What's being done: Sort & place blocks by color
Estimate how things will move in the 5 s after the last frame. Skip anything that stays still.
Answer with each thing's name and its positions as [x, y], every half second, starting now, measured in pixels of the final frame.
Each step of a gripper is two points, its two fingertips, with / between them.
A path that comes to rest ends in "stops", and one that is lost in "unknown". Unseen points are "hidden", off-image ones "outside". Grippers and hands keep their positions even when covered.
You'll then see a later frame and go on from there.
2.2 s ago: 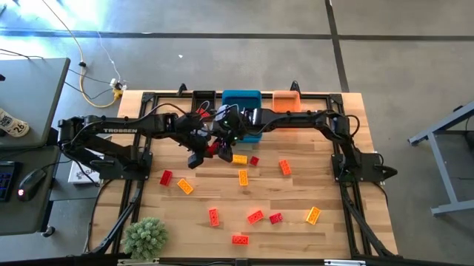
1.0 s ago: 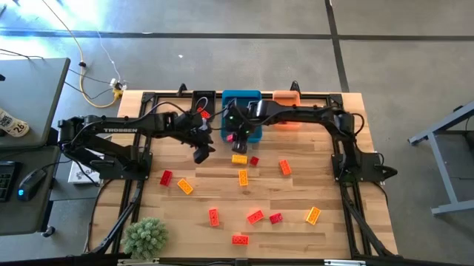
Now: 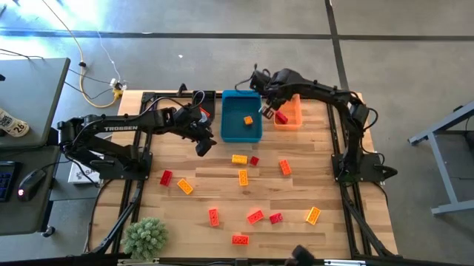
red rectangular brick: hidden [287, 94] [287, 96] [281, 108] stops
robot's left gripper: [213, 137]/[216, 143] [214, 137]/[217, 143] [214, 137]/[217, 143] [216, 136]/[218, 142] [226, 134]/[227, 141] [233, 136]/[233, 145] [240, 151]/[238, 161] [238, 155]/[237, 166] [238, 155]/[237, 166] [239, 156]/[238, 163] [238, 156]/[238, 161]
robot's right gripper: [276, 102]/[278, 100] [285, 95]/[288, 94] [283, 99]/[287, 97] [279, 102]/[285, 99] [275, 92]/[281, 89] [272, 95]/[280, 91] [268, 101]/[276, 98] stops

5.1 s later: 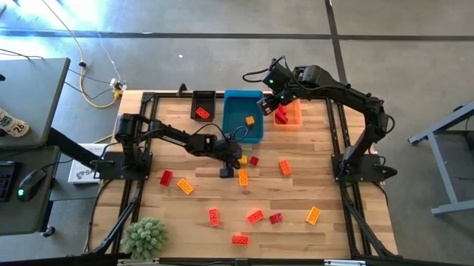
yellow rectangular brick: [239, 159] [240, 156] [241, 137] [239, 120] [238, 123] [239, 129] stops
robot's left gripper: [238, 156]/[238, 161] [239, 154]/[239, 160] [241, 137]/[241, 142] [237, 118]/[239, 123] [237, 118]/[240, 125] [237, 118]/[240, 126] [237, 115]/[240, 122] stops
robot's right gripper: [268, 103]/[275, 99] [268, 103]/[275, 99] [268, 103]/[275, 99] [266, 103]/[273, 99] [271, 127]/[279, 123] [281, 157]/[288, 152] [281, 170]/[289, 166] [287, 173]/[295, 169] [282, 170]/[289, 166] [281, 168]/[289, 163] [281, 173]/[290, 167]

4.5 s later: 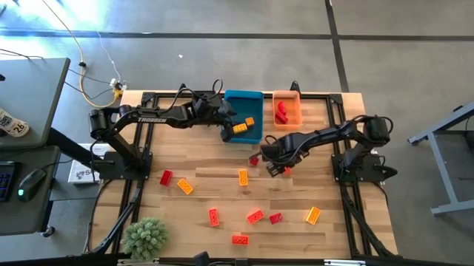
orange rectangular brick: [285, 167] [285, 167] [285, 167] [282, 159] [266, 136] [258, 130] [253, 134] [249, 137] [246, 136] [242, 135] [241, 134]
robot's left gripper: [237, 115]/[240, 122] [238, 114]/[240, 122] [238, 114]/[240, 122] [238, 118]/[242, 124] [242, 119]/[246, 120] [244, 122]/[248, 122] [242, 132]/[246, 132] stops
robot's right gripper: [281, 168]/[289, 163] [281, 173]/[290, 167] [283, 174]/[288, 171] [281, 169]/[284, 166] [264, 142]/[267, 138] [258, 132]/[260, 128] [254, 141]/[255, 136] [250, 143]/[251, 138] [245, 140]/[246, 135] stops

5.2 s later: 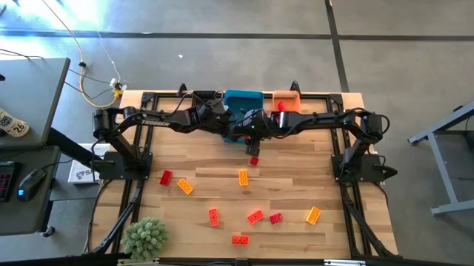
orange rectangular brick: [241, 134] [236, 123] hidden hidden hidden [207, 106] stops
robot's left gripper: [243, 134]/[245, 135] [235, 122]/[237, 123] [218, 100]/[220, 101] [207, 94]/[209, 95] [203, 96]/[207, 97] [203, 96]/[208, 98] [208, 95]/[212, 98] [212, 108]/[215, 111] [218, 131]/[220, 136] stops
robot's right gripper: [244, 140]/[246, 131] [245, 134]/[248, 124] [246, 129]/[250, 119] [247, 126]/[252, 117] [247, 126]/[252, 117] [248, 128]/[253, 119] [251, 144]/[256, 136] [252, 161]/[257, 153] stops

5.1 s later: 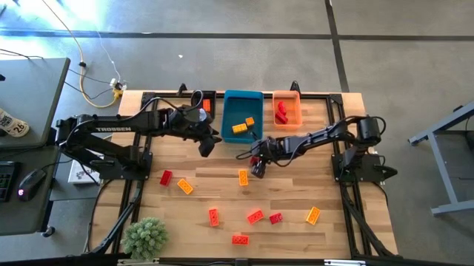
small red square brick: [254, 160] [253, 160] [259, 149] [270, 127] [282, 106] [283, 110] [283, 110] hidden hidden [293, 114] hidden
robot's left gripper: [219, 134]/[222, 140] [219, 132]/[222, 137] [218, 127]/[221, 132] [215, 121]/[220, 126] [214, 120]/[219, 123] [214, 120]/[219, 124] [205, 127]/[213, 130] [204, 135]/[211, 141] [204, 146]/[203, 158] [199, 159]/[192, 169] [191, 173]/[183, 181]
robot's right gripper: [251, 164]/[255, 155] [251, 162]/[253, 158] [250, 156]/[251, 152] [263, 116]/[266, 112] [283, 110]/[286, 107] [285, 118]/[288, 114] [284, 118]/[290, 111] [283, 118]/[289, 111] [283, 111]/[290, 106] [278, 111]/[286, 108] [272, 118]/[281, 115]

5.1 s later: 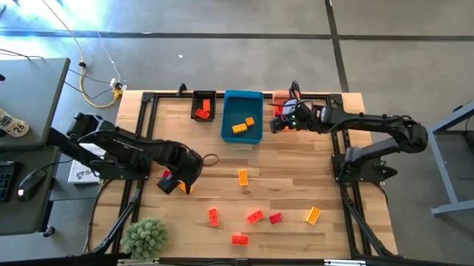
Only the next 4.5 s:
yellow rectangular brick: [185, 186] hidden hidden hidden hidden hidden [232, 126] [235, 124] stops
robot's left gripper: [189, 174]/[181, 183] [186, 179]/[178, 187] [188, 181]/[180, 189] [187, 182]/[182, 189] [190, 179]/[187, 183] [210, 156]/[207, 161] [233, 121]/[234, 126] [234, 124]/[235, 128] stops
robot's right gripper: [272, 119]/[281, 116] [271, 121]/[280, 118] [271, 122]/[280, 119] [269, 122]/[278, 119] [269, 122]/[278, 120] [268, 123]/[277, 120] [268, 125]/[276, 121] [269, 123]/[277, 119] [266, 132]/[273, 128] [263, 155]/[269, 149]

